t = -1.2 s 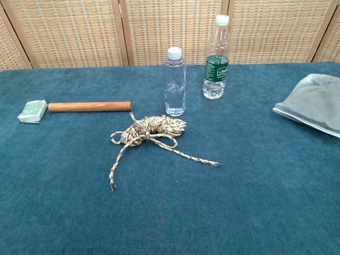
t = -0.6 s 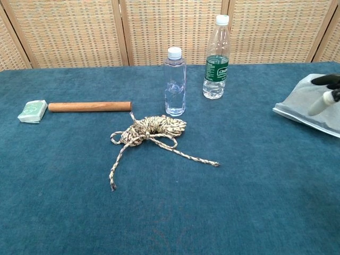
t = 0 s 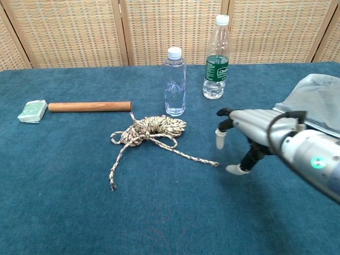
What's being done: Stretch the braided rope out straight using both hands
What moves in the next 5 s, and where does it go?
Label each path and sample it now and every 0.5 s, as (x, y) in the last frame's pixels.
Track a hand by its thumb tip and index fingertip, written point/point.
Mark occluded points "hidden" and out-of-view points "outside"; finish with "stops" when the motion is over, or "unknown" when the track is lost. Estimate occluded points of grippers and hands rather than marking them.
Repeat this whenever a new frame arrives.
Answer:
left robot hand: outside outside outside outside outside outside (72, 162)/(91, 148) (95, 172)/(106, 167) (106, 177)/(115, 173) (112, 182)/(116, 180) (112, 182)/(114, 181)
right robot hand: (227, 168)/(220, 148) (211, 164)/(207, 150) (210, 167)/(207, 156) (210, 165)/(209, 161) (208, 163)/(208, 160) (208, 159)/(208, 156) stops

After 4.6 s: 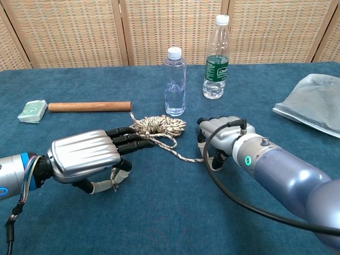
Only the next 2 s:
left robot hand: (113, 183)/(115, 182) (112, 182)/(114, 180) (76, 154)/(78, 151) (25, 130)/(27, 127) (0, 125)/(1, 121)
right robot hand: (208, 161)/(206, 158) (208, 160)/(206, 158) (223, 146)/(222, 143) (252, 132)/(252, 128) (272, 129)/(272, 126)

